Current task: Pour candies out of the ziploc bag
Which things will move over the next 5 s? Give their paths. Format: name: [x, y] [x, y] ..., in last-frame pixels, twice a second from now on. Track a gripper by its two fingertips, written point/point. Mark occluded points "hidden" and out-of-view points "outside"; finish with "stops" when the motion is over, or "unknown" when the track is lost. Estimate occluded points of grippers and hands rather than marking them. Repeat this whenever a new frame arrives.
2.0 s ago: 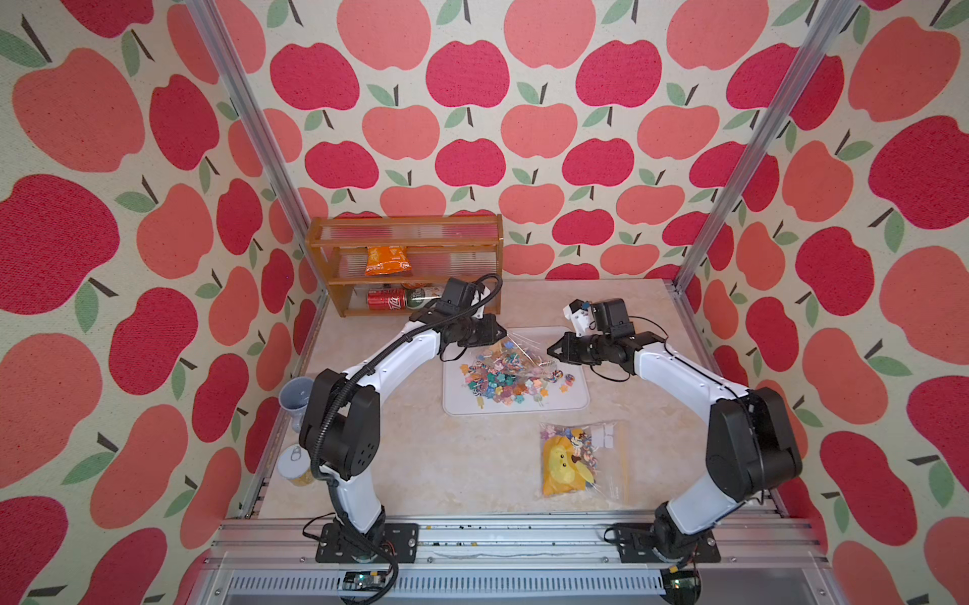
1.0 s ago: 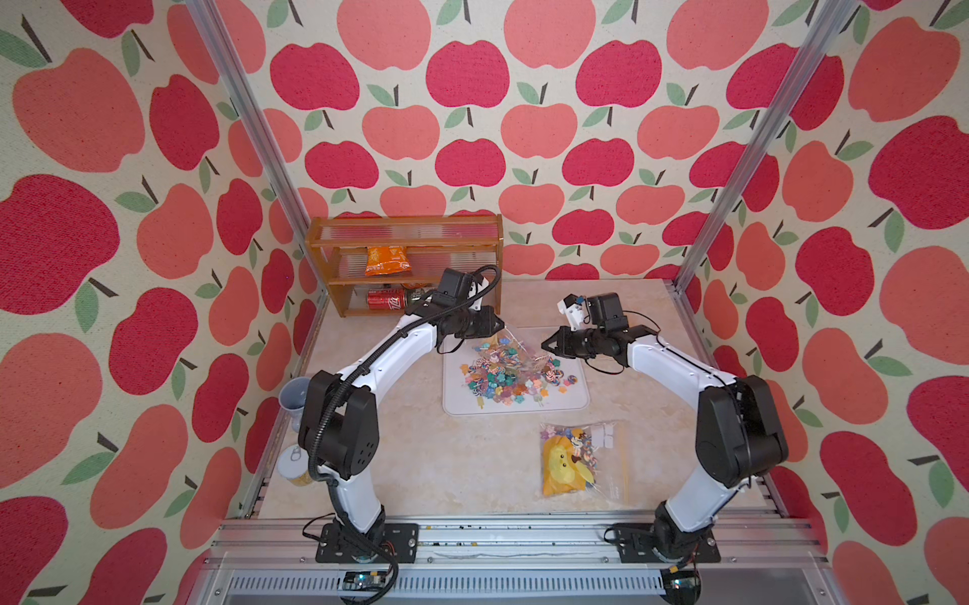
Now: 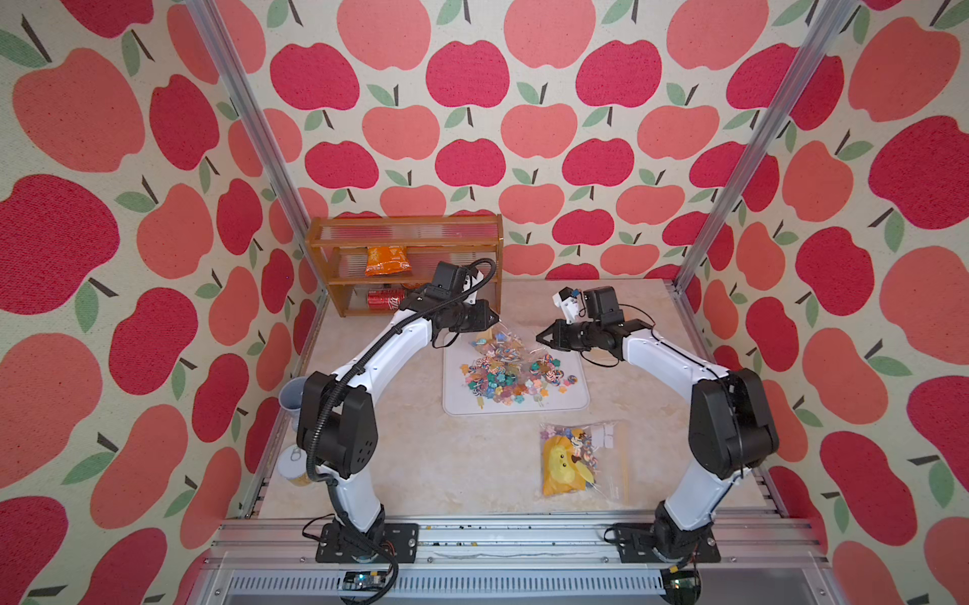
clear ziploc bag with yellow print: [506, 352] [504, 349] [499, 347] [496, 345] [494, 343] [494, 342] [492, 342] [488, 342] [484, 342] [477, 345] [469, 348]
robot's left gripper: [490, 319]/[494, 319] [487, 317]/[492, 317] [482, 317]/[487, 316] [478, 316]/[483, 315] [478, 311]/[483, 311] [479, 310]/[483, 310] [482, 312]/[487, 311] [479, 310]/[484, 310] [470, 310]/[475, 309] [461, 316]/[466, 316] [453, 319]/[458, 319]
robot's right gripper: [539, 337]/[539, 337] [535, 336]/[535, 336] [529, 336]/[529, 336] [525, 336]/[525, 336] [522, 334]/[522, 334] [524, 333]/[524, 333] [528, 335]/[529, 335] [523, 338]/[523, 338] [514, 340]/[514, 340] [510, 343]/[510, 343] [502, 345]/[502, 345]

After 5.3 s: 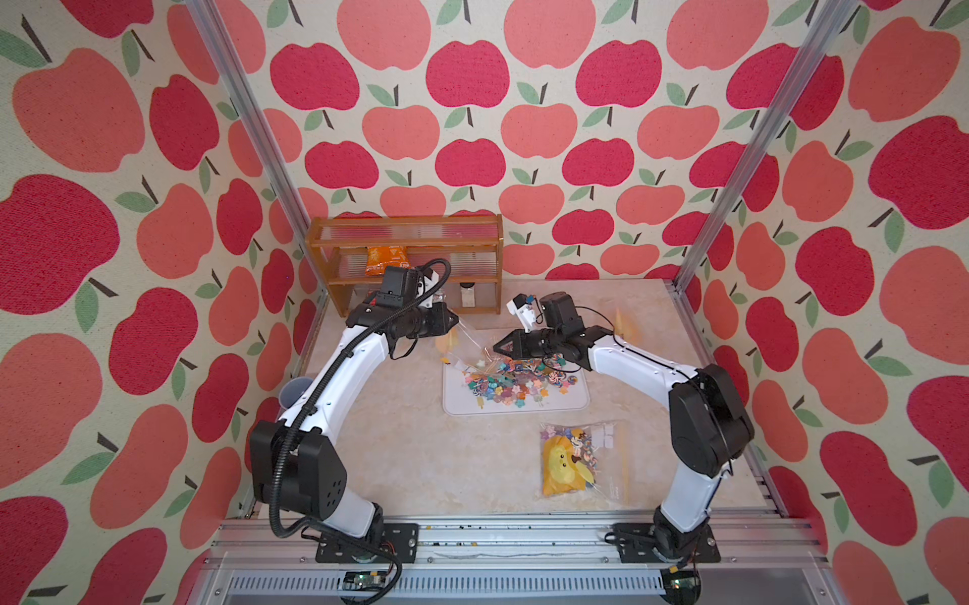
clear ziploc bag with yellow print: [465, 349] [459, 351] [454, 351] [456, 352] [458, 352] [468, 355] [483, 358] [494, 370] stops
robot's left gripper: [448, 320]/[453, 319] [440, 322]/[445, 321] [437, 322]/[442, 321] [440, 315]/[446, 315] [455, 317]/[461, 317] [460, 319]/[465, 319] [468, 319]/[473, 319] [453, 323]/[466, 322] [447, 326]/[462, 324] [450, 370]/[473, 367] [459, 375]/[480, 372]
robot's right gripper: [496, 348]/[496, 348] [488, 351]/[488, 351] [483, 350]/[483, 350] [479, 347]/[479, 347] [482, 351]/[482, 351] [488, 355]/[488, 355] [512, 351]/[512, 351] [528, 365]/[528, 365] [530, 368]/[530, 368] [528, 364]/[528, 364] [527, 360]/[527, 360]

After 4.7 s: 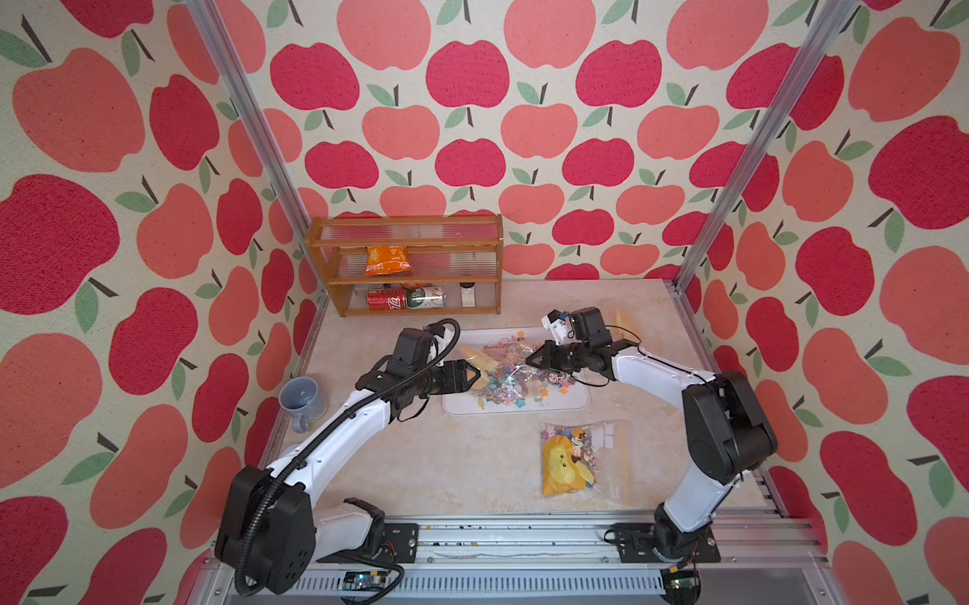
clear ziploc bag with yellow print: [498, 374] [494, 372] [489, 371] [484, 369] [476, 381] [478, 381] [477, 380] [478, 378] [478, 377] [472, 369] [465, 374]
robot's left gripper: [455, 377]/[478, 374] [457, 374]/[475, 370] [469, 367]/[470, 367] [461, 347]/[462, 346] [451, 334]/[457, 333] [435, 375]/[458, 370] [440, 381]/[459, 376] [434, 374]/[455, 368] [447, 372]/[452, 371] [449, 355]/[450, 355] [456, 333]/[457, 333]
robot's right gripper: [528, 360]/[528, 360] [527, 359]/[527, 359] [525, 359]/[525, 359] [512, 365]/[512, 365] [506, 369]/[506, 369] [505, 366]/[505, 366] [504, 365]/[504, 365] stops

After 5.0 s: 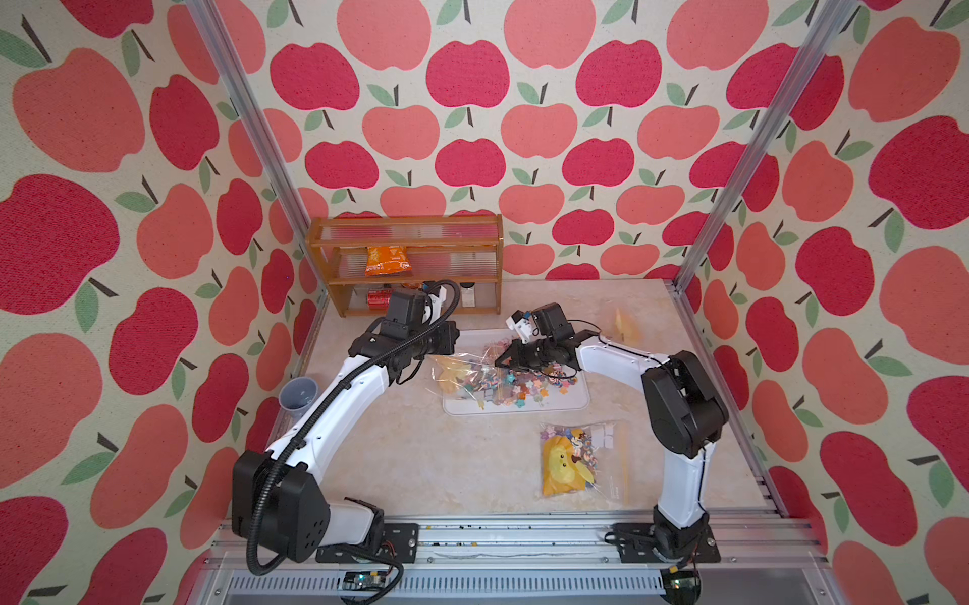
clear ziploc bag with yellow print: [465, 374] [466, 373] [466, 369] [465, 363] [469, 358] [468, 356] [465, 352] [475, 339] [504, 321] [615, 309] [612, 322]
robot's left gripper: [456, 333]/[457, 333] [426, 354]/[450, 350] [432, 374]/[451, 367] [443, 367]/[444, 366] [447, 333]/[448, 333] [460, 324]/[461, 324] [454, 320]/[455, 320] [443, 323]/[445, 323] [432, 325]/[454, 325] [442, 331]/[467, 332] [445, 336]/[471, 336]
robot's right gripper: [497, 362]/[497, 362] [496, 358]/[496, 358] [495, 358]/[495, 358] [495, 356]/[495, 356] [490, 348]/[490, 348] [489, 350]/[489, 350] [488, 346]/[488, 346] [490, 329]/[490, 329] [520, 311]/[520, 311] [626, 292]/[626, 292] [633, 326]/[650, 340]

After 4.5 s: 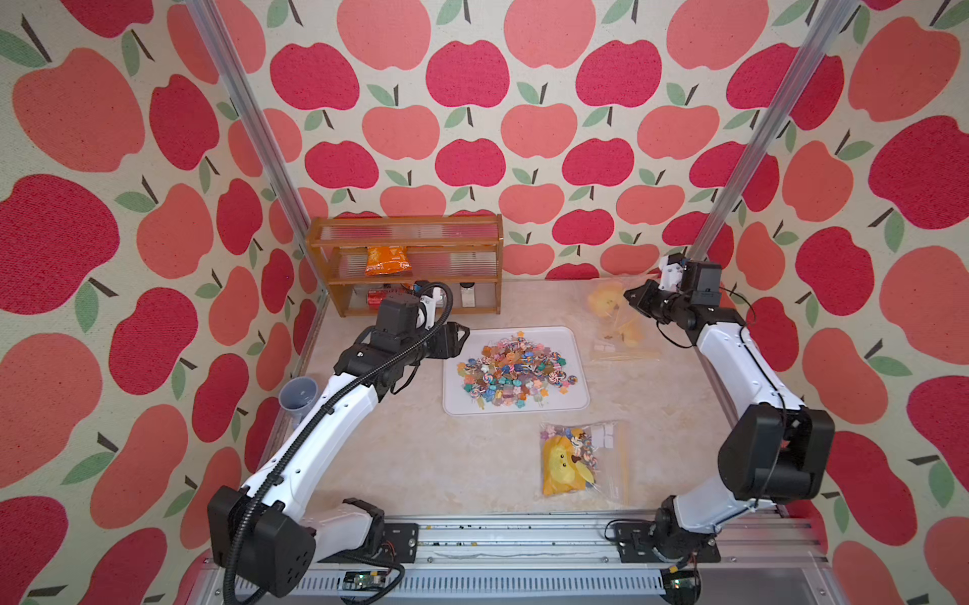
clear ziploc bag with yellow print: [615, 309] [612, 322] [609, 336] stops
robot's left gripper: [442, 331]/[467, 332] [445, 336]/[471, 336] [450, 342]/[477, 345] [493, 392]/[524, 397] [512, 400]/[543, 405] [503, 404]/[534, 409] [494, 403]/[525, 408] [494, 404]/[525, 408] [493, 405]/[524, 410] [495, 407]/[526, 412] [539, 420]/[568, 427]
robot's right gripper: [626, 292]/[626, 292] [633, 326]/[650, 340] [656, 315]/[681, 334] [631, 374]/[657, 388] [609, 415]/[645, 429] [593, 442]/[626, 455] [578, 436]/[604, 445] [604, 427]/[639, 446] [586, 438]/[608, 451] [577, 447]/[578, 448] [582, 436]/[588, 439]

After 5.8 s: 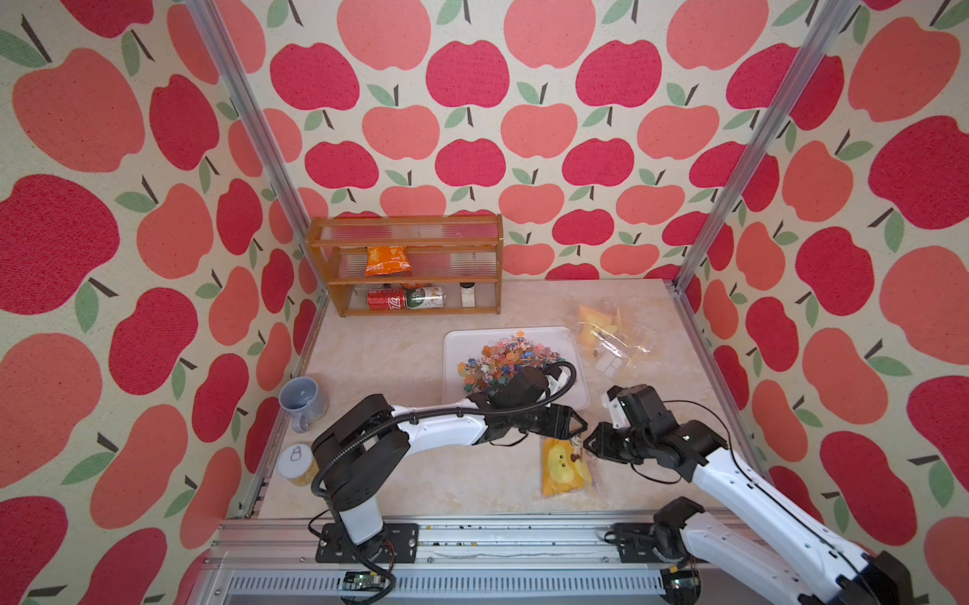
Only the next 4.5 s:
ziploc candy bag with yellow duck: [569, 460] [569, 460] [569, 460] [570, 460] [571, 460] [569, 460] [570, 459] [571, 458] [534, 437] [501, 407]
robot's left gripper: [566, 423]/[585, 426] [559, 421]/[577, 425] [555, 421]/[573, 424] [556, 422]/[573, 425] [556, 423]/[574, 426] [543, 411]/[560, 412] [533, 408]/[549, 408] [538, 410]/[554, 412] [486, 380]/[501, 378] [445, 380]/[459, 377]
robot's right gripper: [583, 443]/[590, 445] [580, 439]/[586, 441] [584, 440]/[586, 440] [586, 441]/[588, 441] [601, 439]/[608, 442] [579, 447]/[593, 449] [589, 443]/[589, 443] [598, 434]/[598, 434] [540, 404]/[540, 404] [497, 374]/[497, 374]

